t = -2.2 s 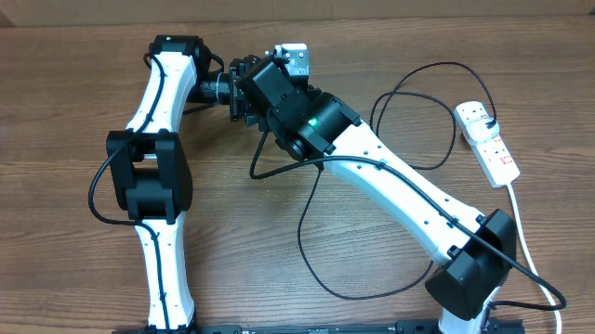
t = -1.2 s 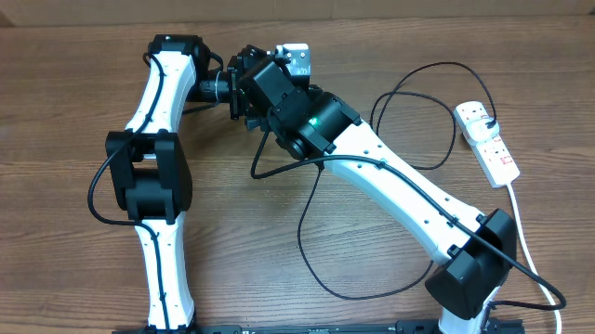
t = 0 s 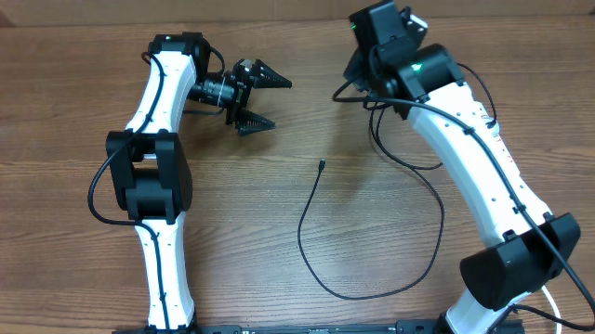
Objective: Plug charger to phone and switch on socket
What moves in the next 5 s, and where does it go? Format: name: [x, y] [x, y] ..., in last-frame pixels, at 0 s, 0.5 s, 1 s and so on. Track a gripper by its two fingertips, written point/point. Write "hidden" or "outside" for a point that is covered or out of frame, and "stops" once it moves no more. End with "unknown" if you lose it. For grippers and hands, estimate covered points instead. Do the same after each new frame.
blue-screen smartphone: hidden hidden hidden [351, 70] [344, 61] [335, 51] [317, 36] [303, 29] [288, 23] [276, 24] [270, 29]
robot's left gripper: [276, 124]/[290, 87] [276, 122]/[290, 92] [252, 85]/[281, 76] [210, 69]/[255, 63] [210, 56]/[255, 48] [225, 51]/[264, 34] [238, 56]/[272, 29] [250, 66]/[267, 14] [267, 59]/[273, 9] [272, 51]/[275, 17] [269, 49]/[272, 19]
robot's right gripper: [372, 70]/[372, 70] [376, 70]/[376, 70] [374, 70]/[374, 70] [364, 70]/[364, 70] [360, 60]/[360, 60] [348, 54]/[348, 54] [333, 39]/[333, 39] [325, 34]/[325, 34] [311, 29]/[311, 29] [288, 34]/[288, 34] [288, 34]/[288, 34]

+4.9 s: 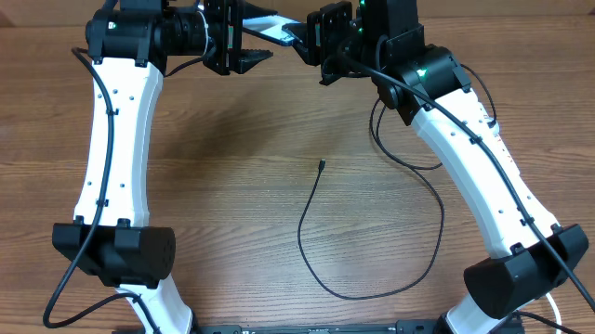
blue-screen smartphone: [271, 29] [270, 28] [268, 27] [266, 26] [263, 26] [262, 28] [264, 29] [253, 44] [233, 67] [219, 85] [227, 85]
robot's left gripper: [270, 50]/[273, 18] [267, 44]/[269, 21] [267, 36]/[268, 27] [266, 35]/[266, 26] [266, 30]/[266, 29] [266, 31]/[266, 31] [261, 28]/[261, 28] [244, 44]/[244, 44] [212, 68]/[212, 68] [214, 71]/[215, 71] [220, 70]/[220, 70]
robot's right gripper: [288, 34]/[288, 34] [287, 34]/[287, 34] [285, 35]/[285, 35] [283, 36]/[283, 36] [283, 33]/[283, 33] [275, 27]/[276, 43] [271, 5]/[282, 53] [331, 47]/[358, 88] [341, 121]/[379, 143] [324, 163]/[358, 174] [324, 165]/[351, 173]

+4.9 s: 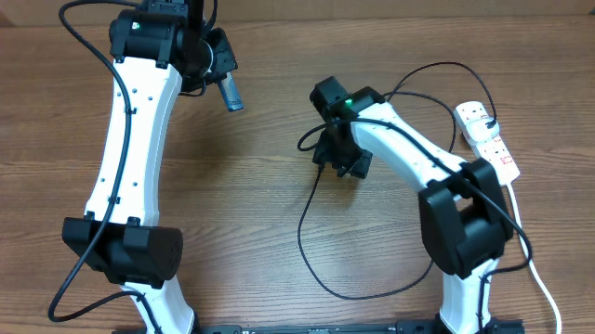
robot's right gripper: [326, 163]/[353, 171] [313, 165]/[336, 171] [316, 166]/[335, 172] [318, 170]/[335, 175] [315, 173]/[330, 177] [320, 172]/[328, 175] stops

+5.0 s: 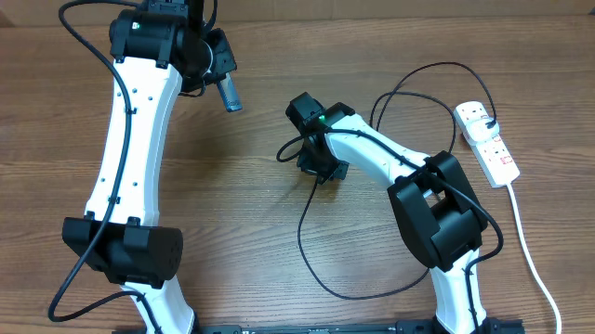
blue-screen smartphone: [226, 85] [226, 85] [226, 85] [234, 73] [253, 41] [269, 33] [287, 43] [296, 50] stops
black charger cable: [390, 178] [390, 178] [390, 178] [390, 176] [388, 170] [385, 167] stops
robot's left gripper: [219, 71]/[219, 71] [218, 71]/[219, 71] [218, 71]/[219, 71] [229, 62]/[229, 61] [253, 27]/[253, 27] [270, 24]/[270, 24] [294, 45]/[294, 45] stops
robot's right gripper: [321, 172]/[326, 173] [321, 174]/[326, 175] [321, 174]/[323, 174] [327, 175]/[327, 175] [314, 143]/[314, 143] [291, 146]/[291, 146] [297, 140]/[297, 140] [298, 135]/[298, 135] [297, 130]/[297, 130] stops

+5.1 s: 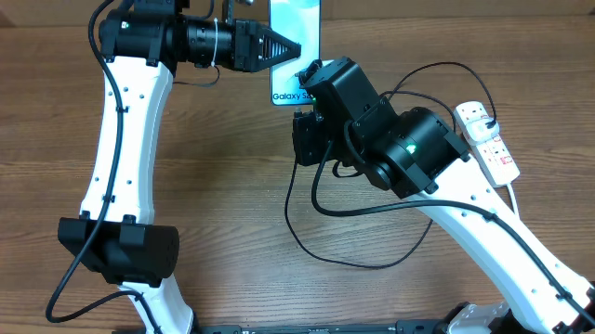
robot's right gripper: [301, 131]/[301, 131] [301, 130]/[301, 130] [299, 128]/[299, 128] [298, 128]/[298, 128] [298, 128]/[298, 128] [297, 123]/[298, 123] [292, 137]/[313, 132] [296, 137]/[305, 136] [294, 134]/[301, 133] [296, 133]/[298, 133] [295, 131]/[296, 131]

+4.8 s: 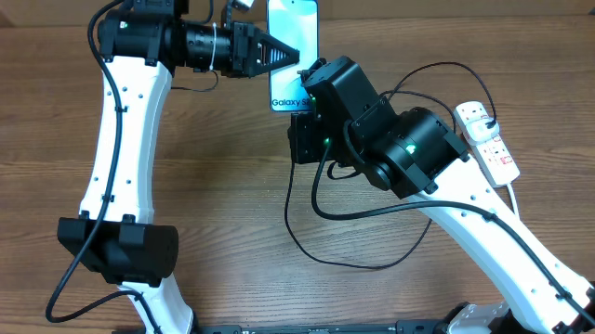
blue-screen smartphone: [293, 55] [290, 56] [287, 59] [287, 75] [290, 108] [292, 122] [295, 132] [294, 141] stops
black charger cable: [382, 165] [382, 165] [380, 165] [379, 168] [378, 177] [377, 180] [378, 183] stops
robot's left gripper: [295, 56]/[295, 56] [293, 58]/[294, 58] [291, 60]/[291, 60] [279, 71]/[279, 71] [289, 112]/[289, 112] [295, 124]/[295, 124] [292, 135]/[292, 135] [295, 142]/[295, 141] [281, 144]/[294, 141] [264, 146]/[286, 142] [211, 65]/[258, 59]
robot's right gripper: [295, 132]/[296, 132] [294, 132]/[295, 132] [288, 125]/[297, 124] [283, 130]/[328, 126] [340, 117]/[386, 122] [354, 111]/[400, 119] [353, 109]/[399, 117] [353, 108]/[399, 116] [354, 111]/[400, 119] [365, 111]/[413, 122] [458, 87]/[504, 117]

